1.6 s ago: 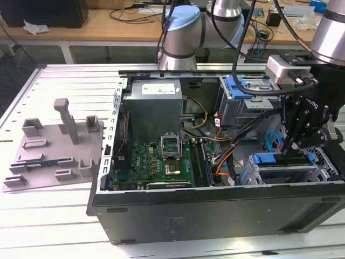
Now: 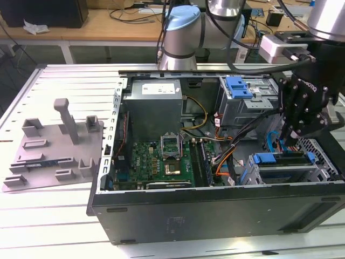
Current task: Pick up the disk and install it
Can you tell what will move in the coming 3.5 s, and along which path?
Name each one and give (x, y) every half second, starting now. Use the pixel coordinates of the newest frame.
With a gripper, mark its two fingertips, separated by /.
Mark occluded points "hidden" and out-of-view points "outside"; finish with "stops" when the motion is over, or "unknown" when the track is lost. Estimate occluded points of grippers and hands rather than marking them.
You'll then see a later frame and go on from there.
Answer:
gripper: (284, 139)/(290, 147) (276, 142)/(276, 143) (268, 143)/(269, 143) stops

